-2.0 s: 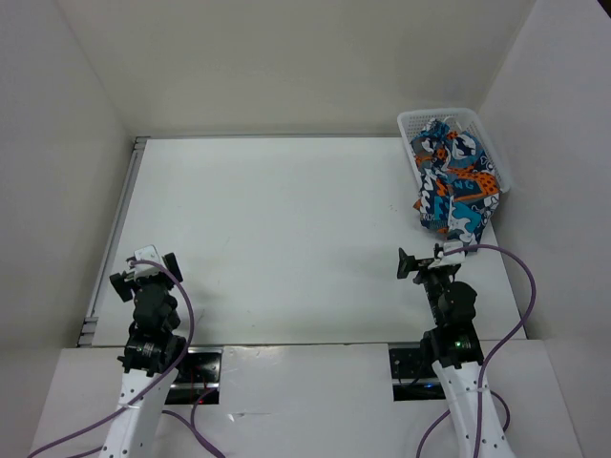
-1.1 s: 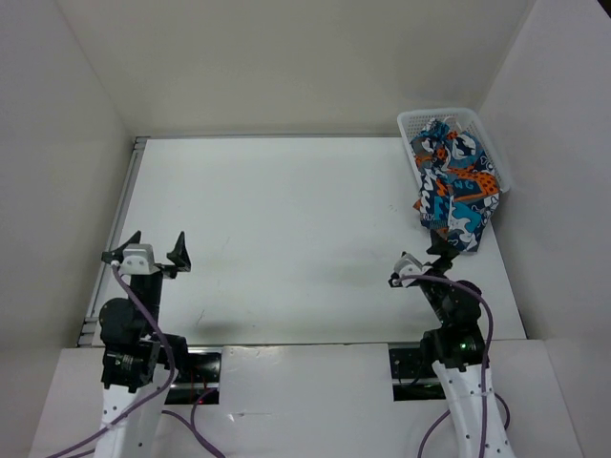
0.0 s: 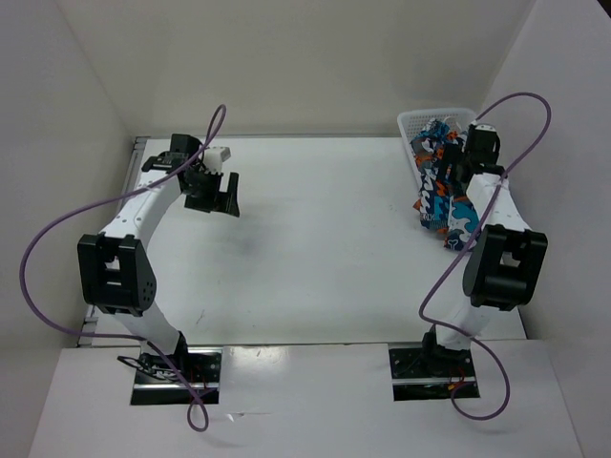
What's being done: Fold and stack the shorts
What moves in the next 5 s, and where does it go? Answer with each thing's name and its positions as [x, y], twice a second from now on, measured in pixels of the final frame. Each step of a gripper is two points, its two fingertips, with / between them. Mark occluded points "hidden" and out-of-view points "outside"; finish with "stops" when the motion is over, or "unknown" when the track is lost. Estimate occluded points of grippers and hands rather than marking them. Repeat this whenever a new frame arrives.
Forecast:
blue and orange patterned shorts: [455, 184] [453, 184] [448, 181] [442, 171] [420, 140] [380, 71] [298, 165] [277, 216] stops
robot's left gripper: [212, 211]/[238, 214] [217, 210]/[243, 213] [220, 211]/[245, 214] [220, 209]/[245, 211] [222, 205]/[246, 208] [211, 190]/[238, 195] [166, 168]/[199, 171] [197, 191]/[226, 194] [212, 239]/[238, 242] [216, 254]/[239, 255] [230, 257]/[230, 257]
robot's right gripper: [445, 177]/[473, 183] [452, 189]/[466, 192] [458, 186]/[458, 186] [454, 147]/[454, 147] [420, 119]/[420, 119] outside [257, 141]/[287, 129] [318, 136]/[344, 135] [314, 149]/[336, 147] [314, 160]/[335, 158] [324, 170]/[324, 170]

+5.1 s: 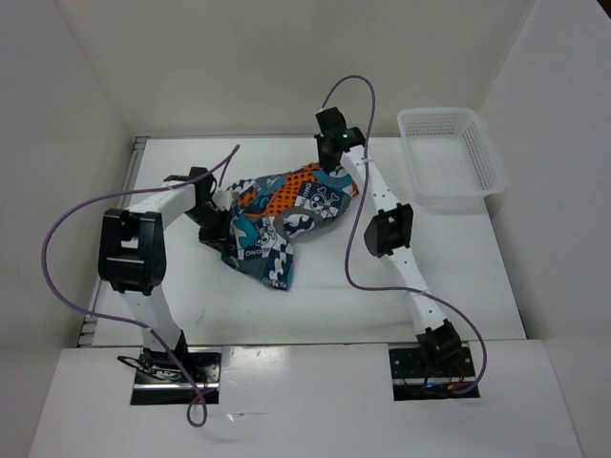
blue and orange patterned shorts: [280, 217] [280, 223] [281, 235] [285, 242] [284, 243] [281, 245] [281, 245] [281, 245] [281, 245] [281, 240] [284, 194]
robot's left gripper: [229, 254]/[229, 254] [199, 188]/[199, 188] [211, 254]/[211, 254] [207, 278]/[207, 278] [208, 278]/[208, 278] [181, 244]/[214, 259] [201, 189]/[228, 193] [200, 195]/[224, 192] [211, 192]/[235, 191] [234, 194]/[236, 194] [217, 137]/[217, 137]
robot's right gripper: [326, 166]/[326, 166] [326, 133]/[326, 133] [347, 253]/[372, 242] [347, 261]/[372, 254] [329, 225]/[353, 216] [341, 220]/[365, 214] [347, 211]/[371, 207] [350, 210]/[374, 205] [350, 208]/[374, 202] [352, 219]/[356, 218] [352, 148]/[352, 148]

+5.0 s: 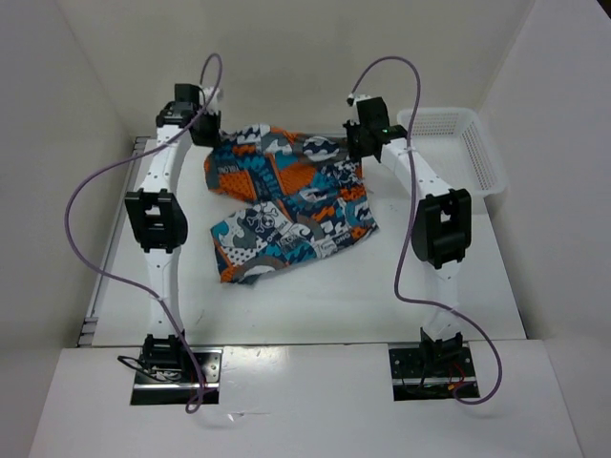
blue and orange patterned shorts: [285, 200] [267, 133] [262, 131] [250, 143] [256, 201] [276, 217] [280, 216] [280, 219] stops
robot's left gripper: [220, 145]/[220, 145] [194, 71]/[194, 71] [164, 60]/[164, 60] [88, 46]/[88, 46] [163, 87]/[163, 87] [222, 125]/[222, 125] [213, 123]/[240, 127] [184, 191]/[213, 192] [191, 226]/[214, 227] [209, 225]/[209, 225] [197, 217]/[204, 217]
robot's right gripper: [352, 152]/[352, 152] [351, 117]/[351, 117] [352, 101]/[352, 101] [361, 104]/[361, 104] [352, 147]/[352, 147] [350, 175]/[350, 175] [341, 161]/[365, 156] [352, 205]/[377, 200] [352, 244]/[375, 243] [360, 245]/[360, 245] [359, 262]/[362, 262]

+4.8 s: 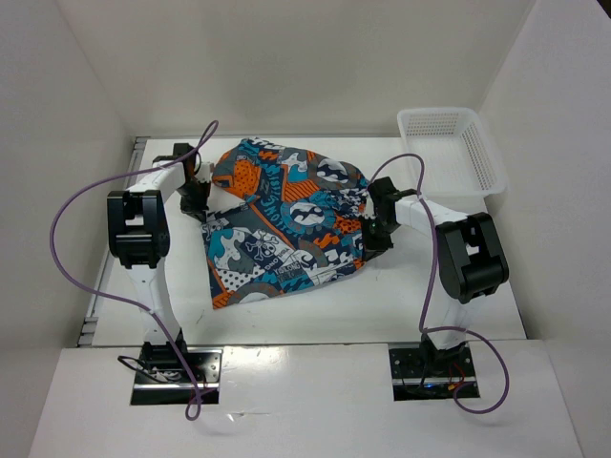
robot's left gripper: [204, 221]/[204, 221] [190, 213]/[210, 213] [216, 125]/[241, 129] [236, 157]/[259, 161] [234, 149]/[257, 153] [208, 106]/[238, 112] [217, 264]/[242, 285] [203, 291]/[226, 313] [204, 288]/[226, 307] [218, 299]/[218, 299] [222, 306]/[222, 306]
robot's right gripper: [363, 260]/[363, 260] [347, 257]/[368, 254] [332, 170]/[355, 170] [345, 182]/[369, 183] [344, 186]/[367, 186] [354, 180]/[378, 166] [362, 268]/[362, 240] [364, 280]/[362, 252] [357, 283]/[355, 256] [350, 276]/[350, 274] [346, 288]/[346, 287]

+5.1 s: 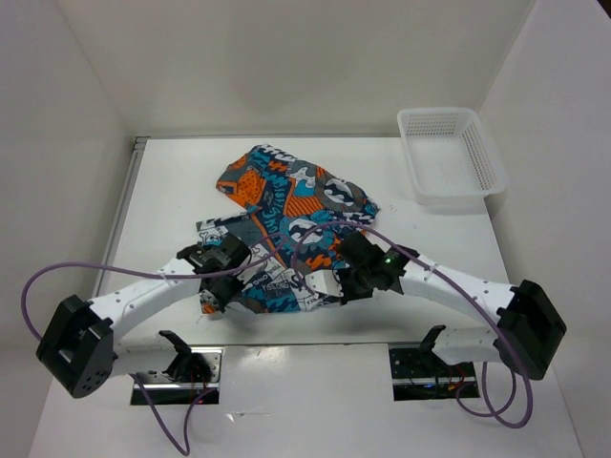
blue and orange patterned shorts: [282, 237] [281, 239] [281, 239] [281, 239] [281, 239] [280, 242] [278, 249] [269, 254] stops
robot's left gripper: [220, 307]/[220, 307] [210, 286]/[230, 301] [221, 165]/[244, 170] [201, 157]/[221, 157] [244, 145]/[265, 149] [243, 168]/[256, 171] [238, 192]/[254, 194] [216, 131]/[241, 135] [217, 167]/[240, 170] [213, 174]/[237, 175] [237, 176]/[237, 176]
robot's right gripper: [347, 294]/[346, 291] [341, 293]/[339, 269] [330, 191]/[350, 184] [359, 179]/[366, 179] [368, 199]/[379, 200] [365, 208]/[378, 209] [368, 205]/[368, 205] [349, 207]/[349, 207] stops

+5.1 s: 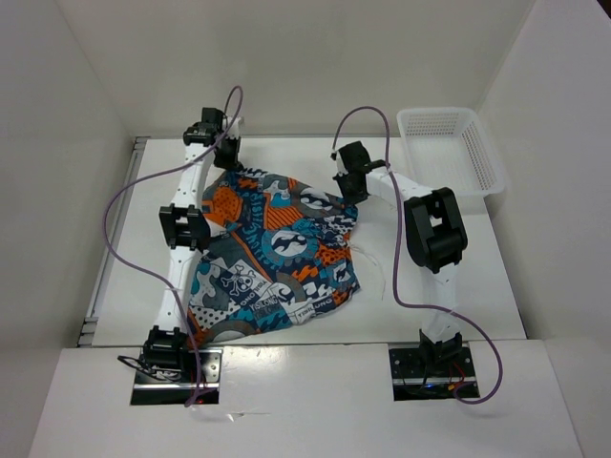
blue and orange patterned shorts: [269, 255] [272, 232] [271, 221] [271, 221] [275, 233] [275, 244] [273, 250] stops
robot's left gripper: [238, 170]/[238, 170] [224, 106]/[224, 106] [220, 127]/[220, 127] [224, 149]/[224, 149] [202, 185]/[202, 185] [203, 240]/[203, 240] [187, 263]/[214, 272] [175, 245]/[196, 244] [198, 259]/[219, 258] [211, 279]/[211, 279] [197, 293]/[197, 293]
robot's right gripper: [352, 203]/[352, 203] [364, 159]/[364, 159] [357, 187]/[357, 187] [358, 190]/[358, 190] [356, 191]/[356, 191] [349, 227]/[349, 227] [345, 256]/[351, 233] [349, 220]/[364, 214] [347, 245]/[363, 243] [355, 253]/[355, 253] [354, 258]/[354, 258]

